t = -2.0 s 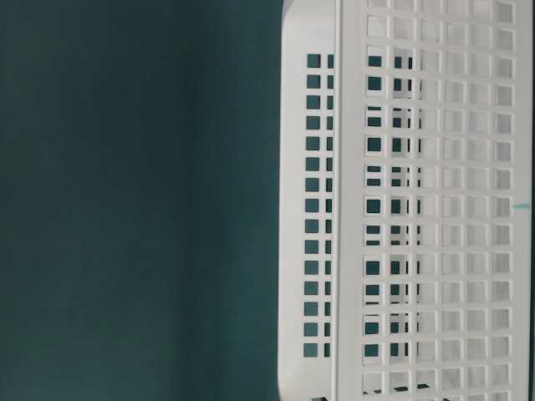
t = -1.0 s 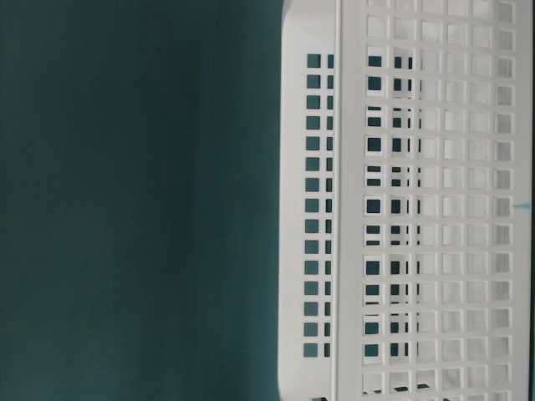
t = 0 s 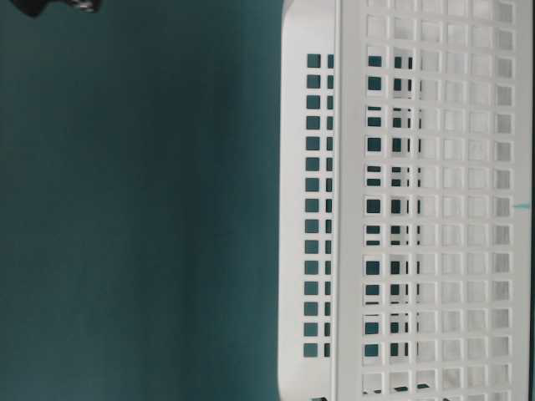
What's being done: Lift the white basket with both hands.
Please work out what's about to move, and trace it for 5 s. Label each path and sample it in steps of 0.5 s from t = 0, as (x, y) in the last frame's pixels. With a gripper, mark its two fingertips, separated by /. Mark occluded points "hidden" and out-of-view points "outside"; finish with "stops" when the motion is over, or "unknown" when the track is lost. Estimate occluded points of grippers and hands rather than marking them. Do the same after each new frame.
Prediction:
white plastic basket: (407, 203) (407, 203) (407, 203) (407, 203) (407, 203) (407, 203) (405, 205) (405, 205) (366, 204) (257, 203) (117, 192)
right gripper: outside outside (265, 8)/(265, 4) (312, 27)/(313, 22) (386, 37)/(385, 32) (401, 38)/(400, 34) (408, 25)/(409, 10) (408, 24)/(409, 9) (371, 20)/(372, 7) (271, 9)/(270, 0) outside
left gripper: outside outside outside (316, 389)/(318, 395) (378, 364)/(379, 368) (398, 358)/(399, 362) (408, 388)/(408, 399) (408, 388)/(408, 399) (367, 391)/(367, 399) (255, 397)/(255, 399) (127, 390)/(127, 399)

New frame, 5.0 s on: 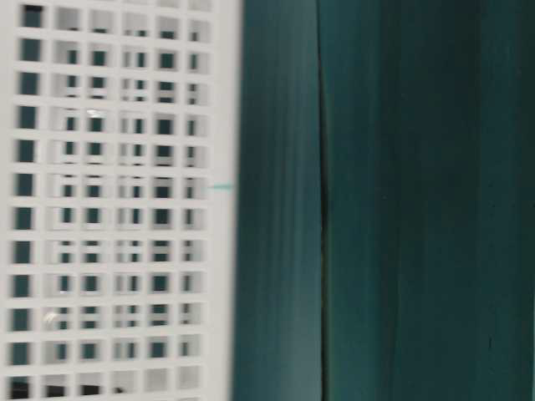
white plastic basket: (113, 192) (21, 184) (4, 184) hidden hidden hidden (10, 242) (58, 191) (147, 192) (259, 197) (329, 204)
right gripper: outside outside outside outside outside outside outside outside outside (238, 2)/(236, 0) (330, 6)/(328, 1)
left gripper: (124, 390)/(124, 399) outside outside outside outside outside outside (35, 396)/(35, 399) (156, 387)/(156, 399) (254, 389)/(254, 399) (334, 394)/(333, 399)

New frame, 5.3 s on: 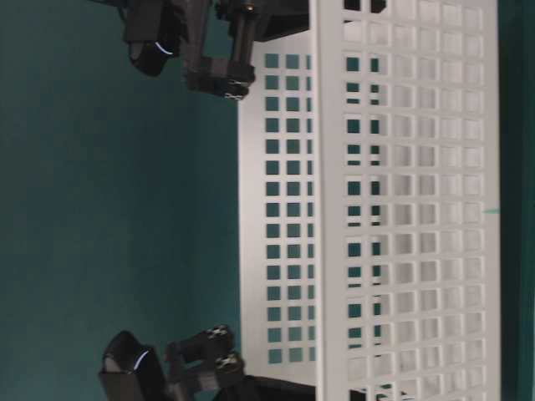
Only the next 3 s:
white plastic basket: (372, 209) (390, 209) (398, 208) (400, 207) stops
right gripper: (385, 8)/(385, 1) (410, 2)/(407, 0) (421, 1)/(418, 0) (421, 14)/(419, 13) (417, 49)/(416, 44) (398, 62)/(398, 56) (357, 45)/(357, 40)
left gripper: (383, 397)/(381, 399) (400, 397)/(399, 399) (407, 395)/(406, 399) (405, 380)/(404, 387) (398, 347)/(398, 353) (382, 336)/(382, 341) (351, 354)/(351, 359)

